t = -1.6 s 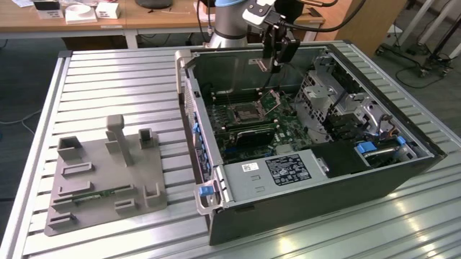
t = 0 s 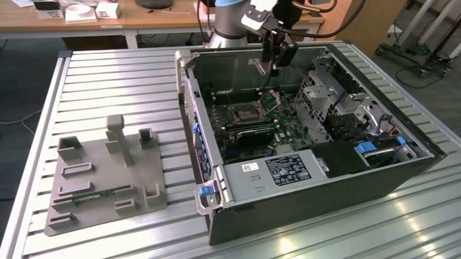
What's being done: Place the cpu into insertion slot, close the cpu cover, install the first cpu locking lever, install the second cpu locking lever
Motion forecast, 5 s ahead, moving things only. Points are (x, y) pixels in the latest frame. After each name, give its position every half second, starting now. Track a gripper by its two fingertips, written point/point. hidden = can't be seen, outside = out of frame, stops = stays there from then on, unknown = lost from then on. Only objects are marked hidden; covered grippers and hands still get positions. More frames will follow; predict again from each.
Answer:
cpu: (268, 68) (268, 68) (268, 68) (268, 68) (268, 69) (268, 69) (268, 69) (267, 71) (266, 74) (266, 77) (265, 78)
gripper: (275, 76)/(268, 64) (274, 77)/(267, 65) (274, 77)/(267, 65) (274, 77)/(267, 65) (274, 77)/(267, 65) (273, 77)/(266, 66) (273, 77)/(266, 66) (273, 78)/(266, 67) (272, 82)/(265, 71) (271, 85)/(264, 73) (270, 87)/(264, 76)

